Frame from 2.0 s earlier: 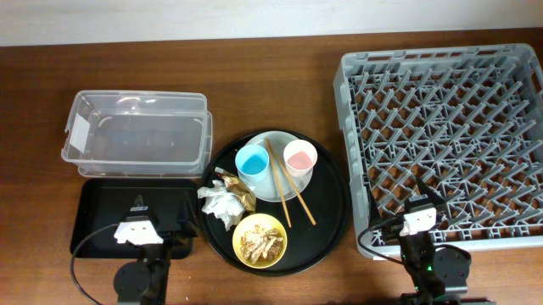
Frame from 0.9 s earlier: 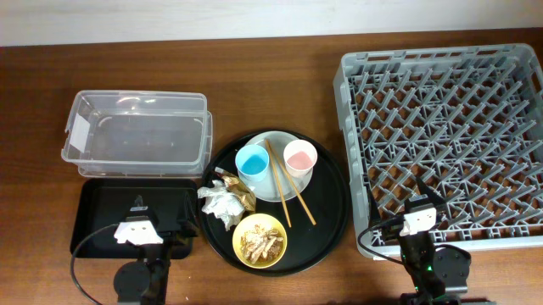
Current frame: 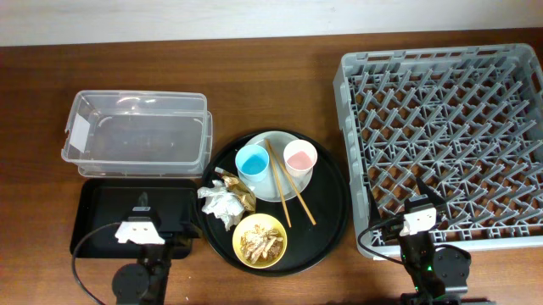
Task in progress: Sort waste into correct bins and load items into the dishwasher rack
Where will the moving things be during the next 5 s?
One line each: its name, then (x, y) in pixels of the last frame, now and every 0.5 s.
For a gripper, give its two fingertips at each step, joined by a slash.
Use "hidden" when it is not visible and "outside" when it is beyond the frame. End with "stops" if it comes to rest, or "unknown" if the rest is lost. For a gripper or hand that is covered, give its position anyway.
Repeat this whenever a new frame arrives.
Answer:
crumpled white napkin: (221, 204) (221, 204) (221, 204) (222, 205) (224, 206) (224, 207) (224, 206) (209, 195) (146, 136) (156, 147) (151, 143)
gold foil wrapper: (238, 191) (238, 191) (238, 191) (238, 191) (239, 191) (239, 191) (239, 191) (224, 194) stops
robot's left gripper: (145, 193)/(188, 192) (128, 184)/(178, 176) (210, 196)/(224, 193) (208, 210)/(224, 190) (212, 210)/(220, 198) (216, 202)/(217, 200) (219, 204)/(219, 204) (203, 197)/(203, 197) (135, 125)/(135, 125) (153, 149)/(161, 142) (216, 205)/(233, 204)

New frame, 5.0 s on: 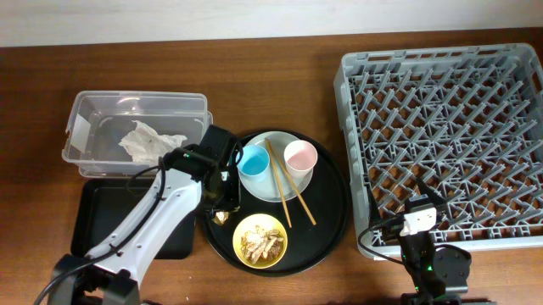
gold foil wrapper: (224, 194) (224, 195) (224, 197) hidden (168, 126) stops
yellow bowl: (260, 241) (260, 241) (261, 241) (261, 241) (261, 241) (261, 241) (261, 241) (262, 241) (262, 239) (255, 230) (249, 230)
beige food scraps: (261, 243) (261, 243) (262, 243) (263, 244) (263, 244) (263, 244) (263, 244) (263, 244) (263, 241) (256, 232) (250, 233)
robot's left gripper: (216, 205)/(233, 204) (219, 206)/(235, 205) (224, 213)/(224, 213) (172, 126)/(172, 126) (149, 133)/(171, 120) (213, 180)/(214, 180) (240, 228)/(252, 229) (232, 240)/(240, 240) (238, 237)/(238, 237) (221, 223)/(223, 223) (255, 211)/(271, 212)

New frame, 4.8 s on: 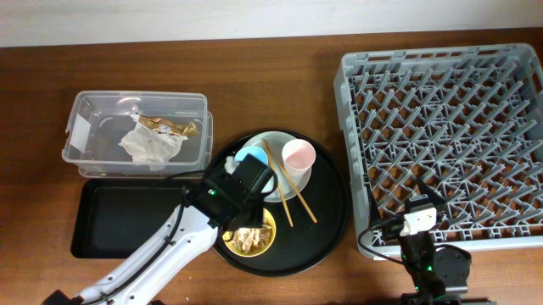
yellow bowl: (249, 230) (249, 230) (249, 230) (249, 230) (245, 224) hidden (219, 213) (140, 203) (133, 192) (126, 181) (134, 181)
beige food scraps: (250, 233) (250, 233) (250, 233) (250, 234) hidden hidden hidden (140, 207) (134, 213) (129, 219) (126, 220)
robot's left gripper: (236, 213)/(246, 213) (268, 207)/(284, 208) (274, 216)/(286, 217) (269, 219)/(281, 221) (270, 224)/(273, 224) (262, 225)/(262, 225) (240, 210)/(240, 210) (163, 190)/(163, 190) (136, 174)/(136, 174) (119, 182)/(119, 182) (119, 180)/(119, 180)

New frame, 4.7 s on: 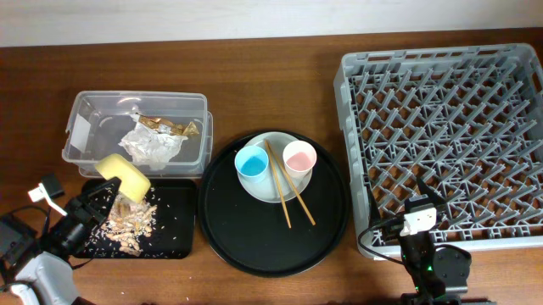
yellow bowl: (123, 177) (142, 183) (161, 189) (203, 205) (230, 221) (240, 227) stops
blue cup: (252, 164) (252, 164) (252, 164) (252, 164) (252, 164) (252, 163) (251, 161) (259, 143) (267, 142) (280, 145) (287, 157)
robot's left gripper: (119, 180)/(119, 180) (119, 179)/(119, 179) (132, 181)/(132, 181) (249, 217)/(249, 217) (250, 224)/(266, 225) (222, 162)/(237, 158) (237, 165)/(237, 165) (245, 139)/(245, 139) (251, 143)/(251, 143) (264, 141)/(264, 141) (272, 150)/(272, 150)
robot's right gripper: (371, 190)/(415, 179) (371, 190)/(416, 179) (371, 190)/(415, 179) (371, 190)/(415, 179) (371, 190)/(415, 179) (371, 190)/(415, 179) (371, 190)/(416, 179) (371, 190)/(415, 179) (371, 190)/(415, 179) (358, 195)/(399, 176) (341, 204)/(343, 163)

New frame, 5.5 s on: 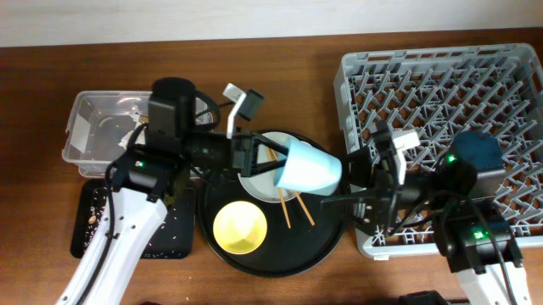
blue cup: (308, 167) (307, 162) (305, 158) (303, 159) (300, 160) (299, 161) (313, 145) (345, 135) (380, 158) (393, 170) (388, 175)
robot's left gripper: (294, 158)/(294, 158) (297, 156)/(297, 156) (292, 159)/(292, 159) (289, 154)/(289, 154) (276, 150)/(276, 150) (285, 157)/(285, 157) (282, 149)/(286, 152) (235, 136)/(242, 134) (230, 146)/(240, 144) (229, 147)/(240, 145) (240, 152)/(252, 151)
robot's right gripper: (323, 203)/(322, 169) (310, 188)/(316, 163) (310, 180)/(313, 161) (305, 179)/(309, 152) (303, 179)/(308, 147) (305, 184)/(306, 156) (305, 177)/(306, 155) (370, 132)/(379, 131) (401, 166)/(422, 172) (389, 178)/(411, 182) (381, 171)/(413, 178)

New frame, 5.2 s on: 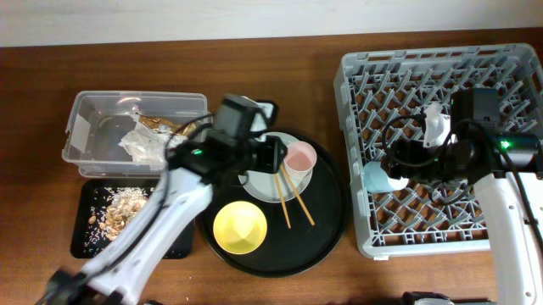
pink cup: (300, 158) (297, 159) (296, 141) (303, 139) (306, 144) (304, 133) (348, 117) (374, 106) (373, 108) (373, 114) (373, 114)
robot's left gripper: (272, 149)/(284, 150) (277, 158)/(288, 159) (283, 145)/(283, 145) (290, 136)/(290, 136) (292, 136)/(292, 136) (294, 141)/(295, 142) (253, 142)/(273, 141) (237, 150)/(259, 148) (236, 152)/(259, 149) (191, 144)/(226, 133) (146, 146)/(184, 125)
robot's right gripper: (382, 165)/(415, 171) (383, 165)/(418, 172) (375, 142)/(412, 142) (331, 173)/(334, 139) (315, 169)/(315, 146) (313, 155)/(314, 135) (352, 128)/(372, 123) (368, 120)/(389, 118) (364, 120)/(392, 118) (329, 140)/(358, 137) (282, 189)/(299, 180)

